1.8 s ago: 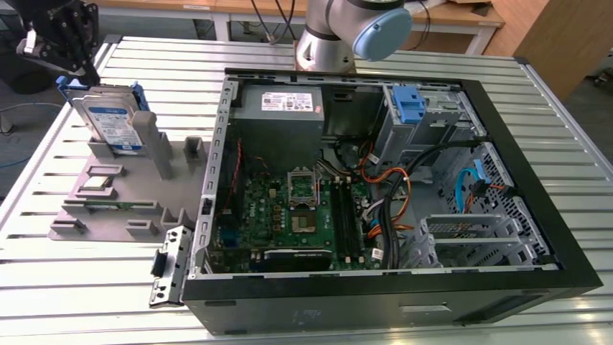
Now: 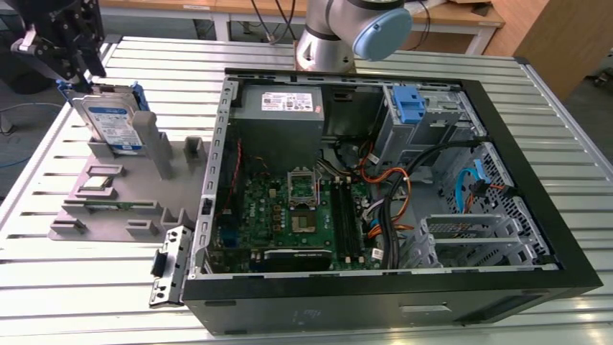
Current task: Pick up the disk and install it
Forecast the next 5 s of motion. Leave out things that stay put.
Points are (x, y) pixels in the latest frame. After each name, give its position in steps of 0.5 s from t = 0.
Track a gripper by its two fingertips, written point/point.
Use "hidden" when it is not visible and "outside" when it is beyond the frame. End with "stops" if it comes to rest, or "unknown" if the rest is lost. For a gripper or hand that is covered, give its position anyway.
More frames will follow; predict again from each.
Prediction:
gripper: (100, 80)/(86, 96) (100, 80)/(87, 97) (100, 80)/(87, 97) (101, 81)/(88, 98) (102, 85)/(90, 101) (105, 88)/(93, 105) (106, 87)/(94, 104) (107, 86)/(96, 103) stops

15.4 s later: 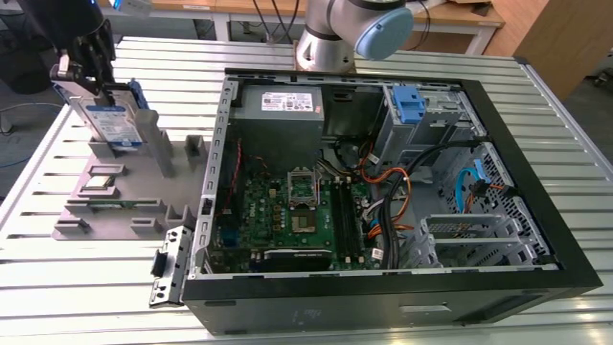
hard disk in blue caddy: (111, 117) (110, 115) (110, 113) (109, 111) (108, 109) (107, 107) (105, 103) (103, 100) (103, 99) stops
gripper: (112, 96)/(107, 108) (109, 91)/(104, 103) (109, 90)/(104, 102) (109, 90)/(104, 101) (107, 88)/(102, 99) (106, 85)/(101, 96) (104, 80)/(98, 92) (102, 77)/(96, 88) stops

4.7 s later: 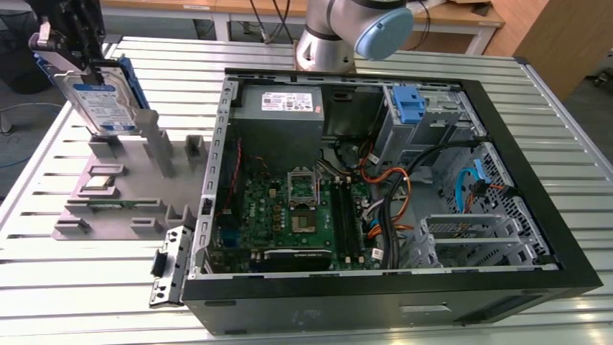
hard disk in blue caddy: (102, 99) (100, 93) (97, 88) (94, 83) (92, 78) (91, 76) (90, 75) (90, 74) (89, 74) (87, 68) (84, 61)
gripper: (101, 75)/(95, 87) (99, 71)/(93, 83) (96, 65)/(90, 76) (92, 57)/(85, 69) (88, 51)/(82, 62) (88, 50)/(81, 62) (86, 47)/(80, 58) (86, 47)/(80, 58) (86, 46)/(79, 58) (83, 40)/(76, 52) (79, 32)/(71, 43)

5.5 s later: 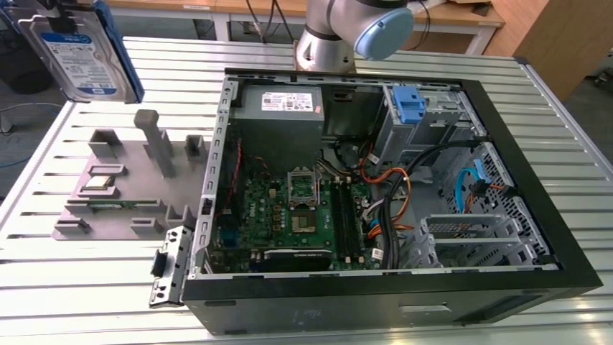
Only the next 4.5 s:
hard disk in blue caddy: (81, 55) (77, 46) (74, 40) (71, 34) (70, 32) (70, 30) (70, 30) (69, 28) (67, 24) (65, 21)
gripper: (75, 25)/(67, 36) (70, 16)/(62, 27) (65, 6)/(57, 18) (63, 1)/(54, 13) outside/(52, 8) outside/(51, 7) outside/(51, 7) outside/(50, 6) outside outside

